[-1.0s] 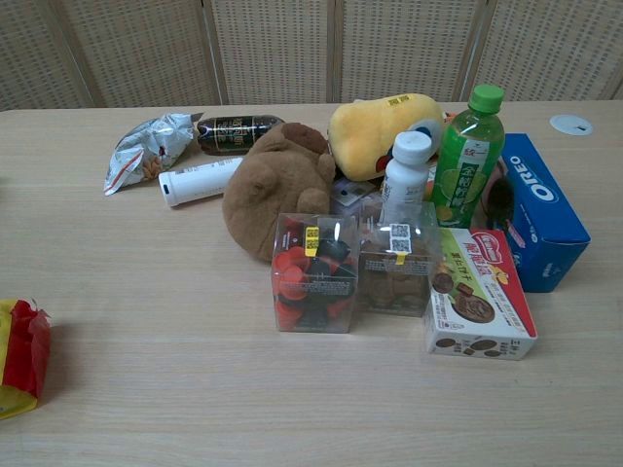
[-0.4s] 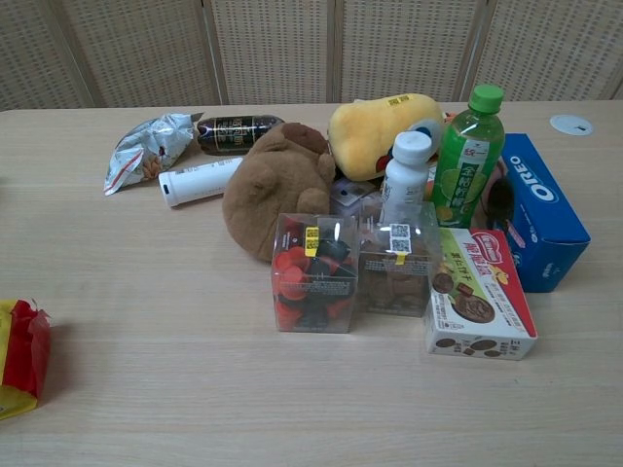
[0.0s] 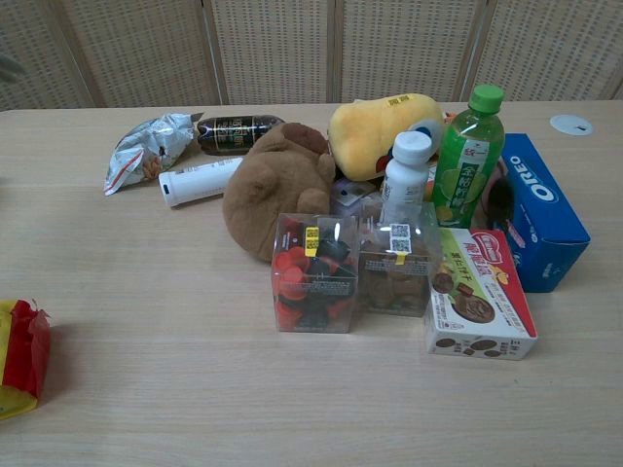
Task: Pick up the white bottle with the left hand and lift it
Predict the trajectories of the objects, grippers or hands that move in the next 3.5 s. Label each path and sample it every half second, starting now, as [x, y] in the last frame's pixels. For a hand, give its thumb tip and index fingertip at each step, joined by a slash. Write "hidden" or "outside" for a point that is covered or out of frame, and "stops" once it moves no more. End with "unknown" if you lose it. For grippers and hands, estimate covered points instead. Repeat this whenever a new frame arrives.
white plastic bottle: [211, 179] [211, 179] [211, 179] [211, 179] [213, 191] [204, 188] [173, 129] [137, 69]
left robot hand: outside [114, 188]/[142, 107] [189, 196]/[211, 127] [215, 205]/[232, 140] [220, 214]/[238, 162] [216, 203]/[230, 161] [181, 144]/[192, 96] [143, 86]/[156, 29]

